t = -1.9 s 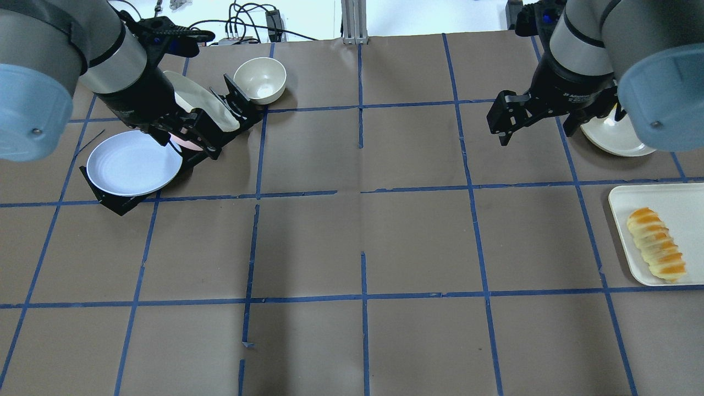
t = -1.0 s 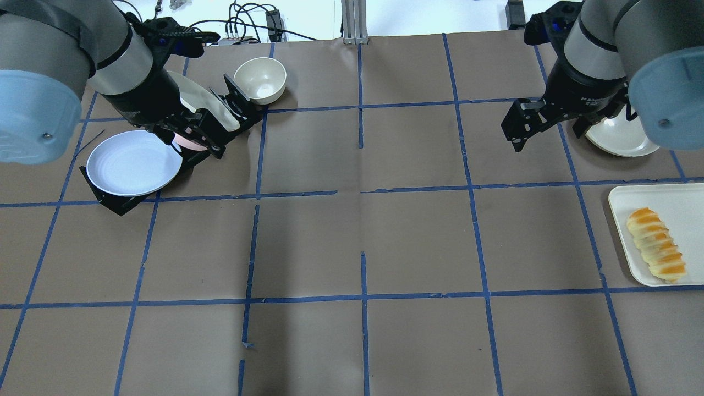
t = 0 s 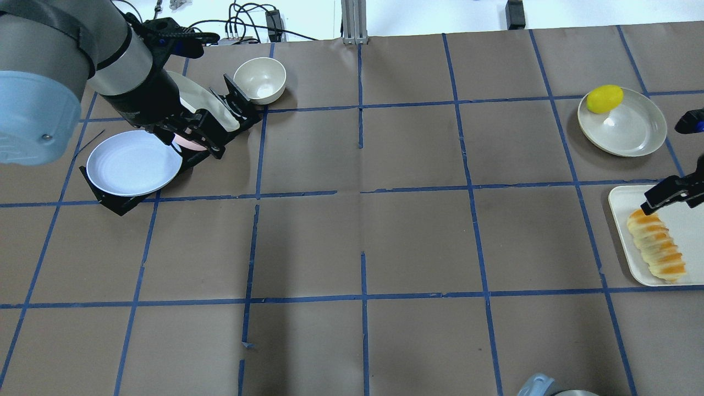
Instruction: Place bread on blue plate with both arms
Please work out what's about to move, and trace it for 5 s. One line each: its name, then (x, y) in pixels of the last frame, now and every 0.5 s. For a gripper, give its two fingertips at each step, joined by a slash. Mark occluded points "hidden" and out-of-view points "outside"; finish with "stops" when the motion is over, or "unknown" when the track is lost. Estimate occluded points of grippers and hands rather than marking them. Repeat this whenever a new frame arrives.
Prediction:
golden bread loaf: (657, 243) (657, 243) (657, 243) (657, 243) (658, 243) (666, 241) (682, 231) (686, 199) (661, 177) (632, 152) (581, 144)
robot's left gripper: (174, 141)/(220, 154) (174, 141)/(220, 154) (175, 141)/(220, 154) (175, 141)/(220, 154) (174, 140)/(220, 153) (174, 132)/(219, 144) (122, 130)/(163, 138) (79, 137)/(114, 145) (86, 120)/(115, 129) (102, 124)/(129, 131) (101, 139)/(126, 144)
robot's right gripper: (645, 210)/(686, 203) (646, 229)/(683, 224) (638, 241)/(675, 237) (636, 242)/(673, 238) (642, 243)/(665, 241) (657, 240)/(664, 239) (679, 226)/(685, 226) (683, 200)/(690, 199) (647, 175)/(655, 174) (614, 134)/(622, 133) (553, 126)/(561, 125)

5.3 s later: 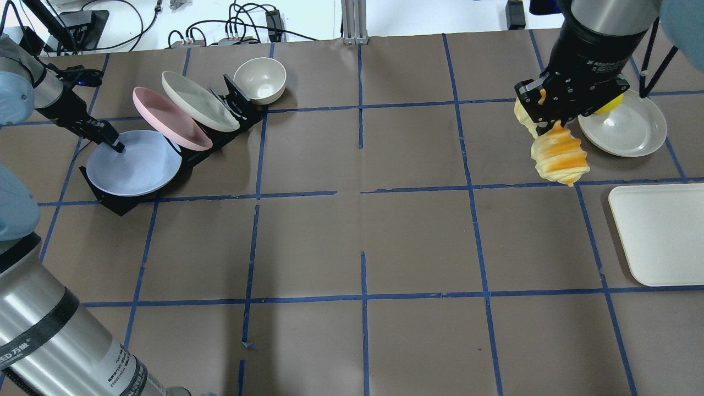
blue plate: (134, 163) (131, 157) (162, 158) (198, 160) (234, 163) (320, 177) (406, 191) (403, 210) (399, 228) stops
golden bread loaf: (552, 140) (540, 148) (539, 145) (539, 140) (540, 135) (527, 148) (515, 161) (476, 167) (438, 174) (415, 193) (410, 208)
robot's left gripper: (104, 144)/(121, 148) (107, 137)/(110, 138) (75, 125)/(77, 125) (91, 147)/(93, 147) (186, 153)/(188, 152) (292, 166)/(294, 165) (353, 192)/(355, 191) (336, 194)/(357, 192) (254, 150)/(294, 151) (190, 125)/(233, 119) (161, 104)/(211, 96)
robot's right gripper: (541, 135)/(549, 134) (528, 145)/(536, 144) (530, 146)/(538, 145) (530, 134)/(537, 133) (529, 129)/(537, 128) (522, 135)/(529, 134) (506, 150)/(512, 150) (485, 154)/(492, 153) (434, 163)/(440, 162) (407, 185)/(412, 184) (402, 200)/(407, 199)

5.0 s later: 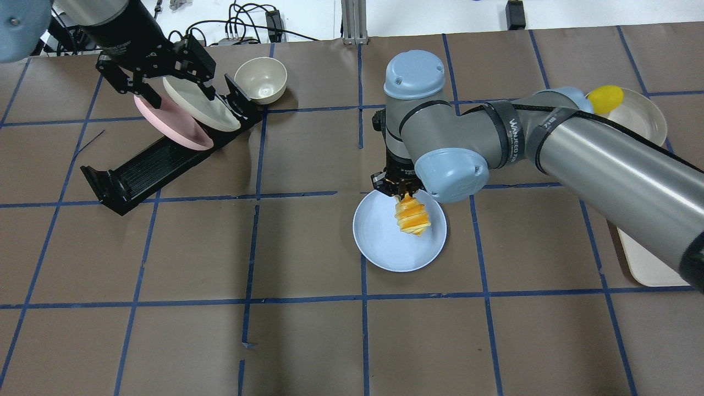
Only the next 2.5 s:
robot's left gripper: (161, 104)/(211, 96) (154, 114)/(206, 107) (153, 134)/(206, 128) (141, 148)/(196, 143) (135, 136)/(190, 129) (133, 140)/(189, 133)
robot's right gripper: (402, 200)/(407, 199) (399, 210)/(412, 207) (384, 208)/(425, 199) (402, 166)/(445, 157) (444, 147)/(493, 139) (472, 162)/(529, 154)

